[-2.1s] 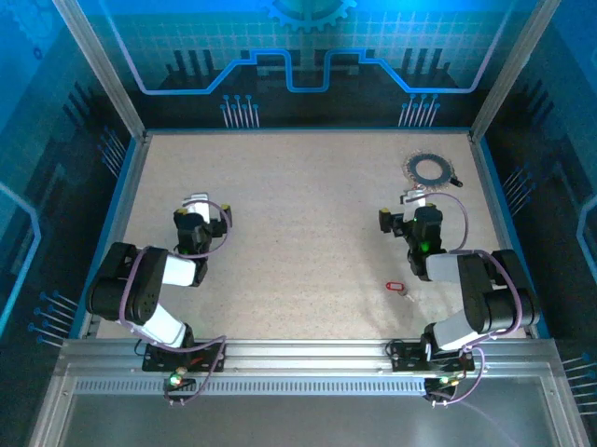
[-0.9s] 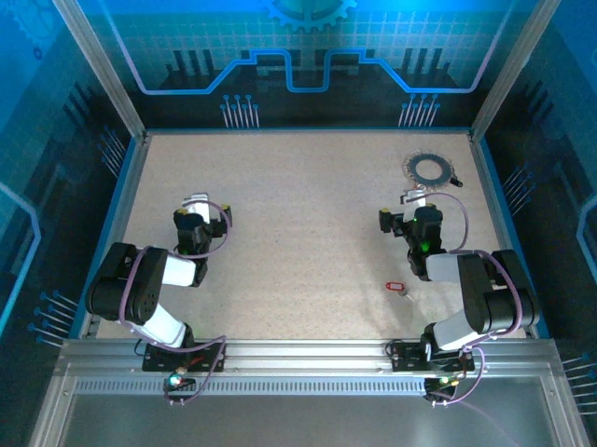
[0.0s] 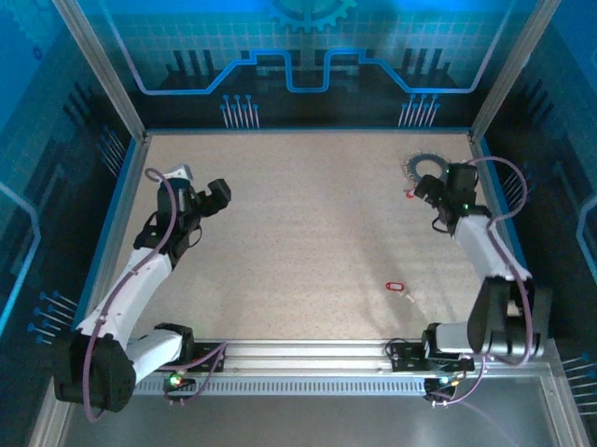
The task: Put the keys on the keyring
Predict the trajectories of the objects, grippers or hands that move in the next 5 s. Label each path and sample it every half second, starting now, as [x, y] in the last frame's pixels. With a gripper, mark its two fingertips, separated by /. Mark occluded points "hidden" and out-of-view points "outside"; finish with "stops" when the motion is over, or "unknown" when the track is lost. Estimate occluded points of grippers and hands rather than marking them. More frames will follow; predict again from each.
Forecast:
metal ring plate with keyrings: [429, 170] [429, 170] [429, 170] [427, 170] [421, 174] [382, 193] [310, 224] stops
robot's left gripper: [191, 198]/[221, 185] [203, 215]/[231, 201] [205, 223]/[233, 209] [206, 224]/[233, 210] [207, 224]/[234, 210] [210, 226]/[236, 211] [219, 229]/[245, 215] [240, 227]/[267, 221] [264, 235]/[285, 239] [258, 239]/[280, 242] [254, 238]/[277, 241]
robot's right gripper: [426, 186]/[453, 202] [413, 191]/[428, 199] [423, 187]/[434, 194] [426, 185]/[431, 189] [425, 193]/[425, 194] [366, 203]/[366, 203] [301, 238]/[301, 238] [313, 236]/[317, 235] [332, 246]/[336, 245] [312, 243]/[316, 241] [308, 249]/[315, 247]

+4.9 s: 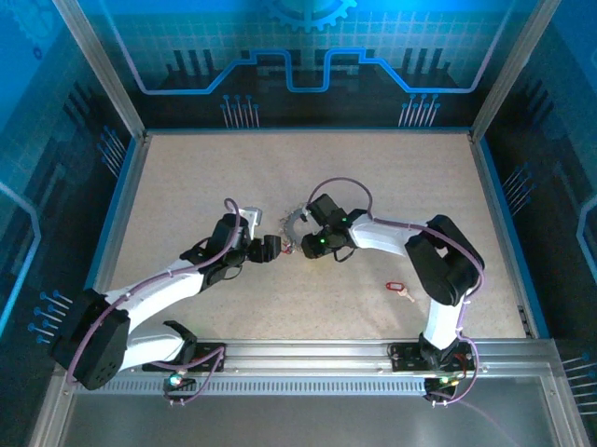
metal ring plate with keyrings: [307, 227] [307, 227] [307, 227] [307, 227] [307, 227] [307, 227] [306, 228] [307, 238] [312, 261] [308, 268] [306, 271]
robot's left gripper: [255, 238]/[277, 241] [251, 240]/[274, 243] [251, 240]/[274, 243] [252, 240]/[276, 243] [252, 241]/[275, 244] [252, 240]/[275, 243] [253, 237]/[276, 242] [272, 228]/[289, 244] [276, 223]/[289, 239] [292, 242]/[296, 253] [305, 255]/[307, 265]
robot's right gripper: [307, 250]/[315, 247] [312, 248]/[317, 246] [312, 247]/[316, 245] [315, 249]/[319, 247] [313, 246]/[316, 245] [312, 247]/[315, 246] [316, 246]/[316, 246] [311, 243]/[311, 243] [315, 243]/[315, 243] [312, 254]/[312, 254] [310, 261]/[310, 261]

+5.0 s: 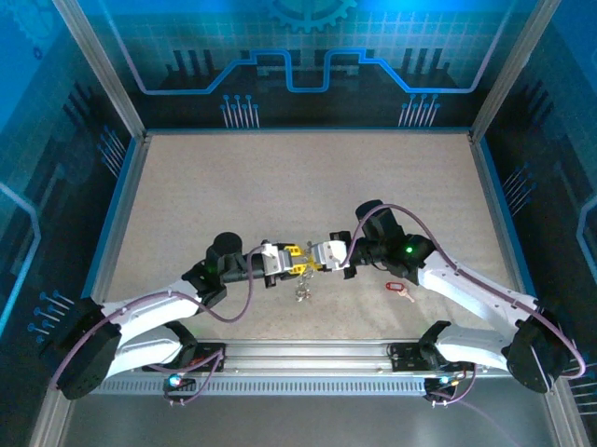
robot's left gripper: [305, 255]/[307, 265] [306, 256]/[308, 266] [306, 253]/[308, 265] [308, 260]/[308, 261] [309, 260]/[309, 260] [307, 259]/[307, 260] [306, 254]/[306, 255] stops
robot's right gripper: [310, 261]/[310, 261] [309, 263]/[309, 263] [308, 260]/[308, 260] [309, 259]/[308, 259] [314, 269]/[312, 250] [316, 275]/[315, 256] [317, 279]/[316, 261] [316, 277]/[316, 256] [313, 274]/[312, 257] [313, 269]/[312, 258] [313, 261]/[312, 251]

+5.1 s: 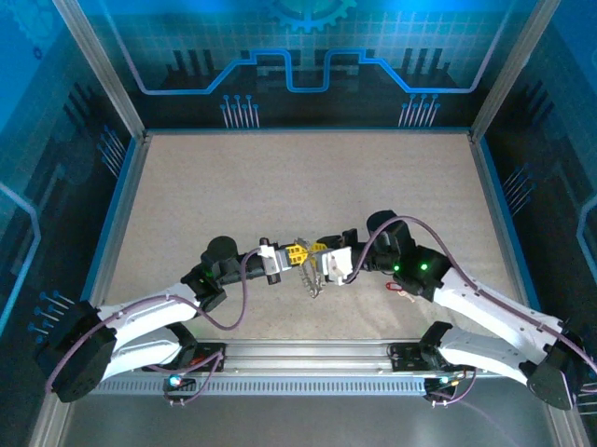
robot's right gripper: [312, 258]/[312, 249] [309, 260]/[308, 252] [311, 261]/[309, 251] [313, 260]/[311, 252] [312, 262]/[310, 252] [313, 265]/[310, 250] [314, 266]/[311, 253] [323, 263]/[322, 252] [318, 256]/[318, 246] [321, 263]/[321, 245] [328, 249]/[330, 241]

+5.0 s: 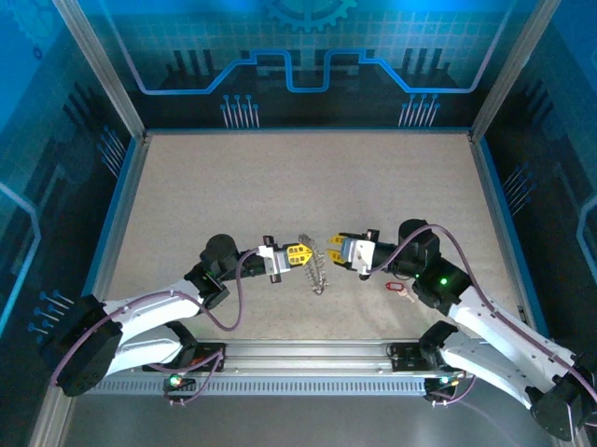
robot's right gripper: [328, 249]/[330, 241] [321, 268]/[321, 261] [329, 260]/[331, 242] [323, 268]/[322, 249] [323, 270]/[321, 259] [327, 265]/[327, 246] [317, 258]/[317, 245] [314, 250]/[314, 244] [315, 251]/[315, 243] [317, 248]/[317, 248] [318, 250]/[318, 250]

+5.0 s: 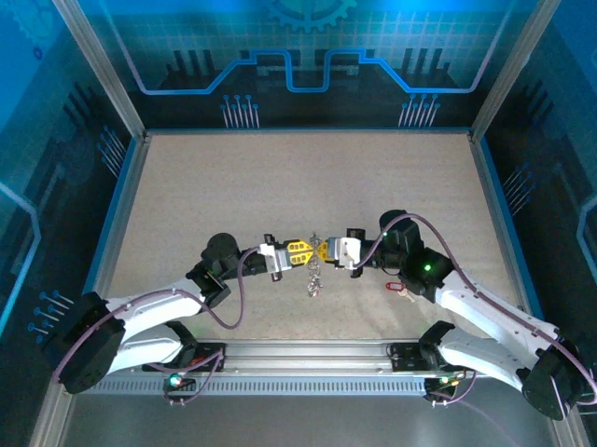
metal ring plate with keyrings: [314, 265] [313, 264] [315, 264] [312, 261] [309, 258] [307, 256] [309, 257] [310, 257] [307, 253] [305, 253] [301, 253]
key with red tag: [399, 290] [399, 290] [399, 290] [399, 290] [399, 290] [398, 289] [391, 286] [380, 280] [358, 264] stops
robot's left gripper: [312, 248]/[313, 252] [313, 250]/[313, 253] [313, 251]/[313, 252] [310, 245]/[310, 245] [308, 244]/[308, 244] [307, 242]/[307, 242] [308, 244]/[308, 244] [307, 242]/[308, 242] [305, 238]/[305, 238] [302, 240]/[303, 240] [299, 239]/[299, 239]
robot's right gripper: [318, 250]/[318, 250] [317, 250]/[317, 250] [317, 251]/[317, 250] [334, 233]/[342, 219] [385, 237]/[399, 241] [399, 278]/[407, 282] [403, 284]/[412, 291] [382, 273]/[391, 280] [363, 252]/[373, 258] [355, 246]/[367, 253] [359, 257]/[369, 263]

